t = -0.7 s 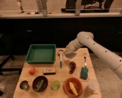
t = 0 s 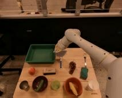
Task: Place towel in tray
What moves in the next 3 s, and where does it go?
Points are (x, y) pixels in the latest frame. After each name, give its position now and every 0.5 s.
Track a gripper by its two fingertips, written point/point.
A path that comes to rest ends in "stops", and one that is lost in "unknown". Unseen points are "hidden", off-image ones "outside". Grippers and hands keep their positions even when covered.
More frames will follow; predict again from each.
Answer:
gray towel: (61, 53) (56, 51) (53, 52) (50, 55) (49, 57) (48, 58) (48, 58)
robot's right gripper: (56, 51)/(55, 51) (51, 50)/(51, 49) (47, 50)/(47, 49) (46, 53)/(45, 53) (45, 55)/(44, 55) (44, 56)/(43, 55) (46, 59)/(41, 53)

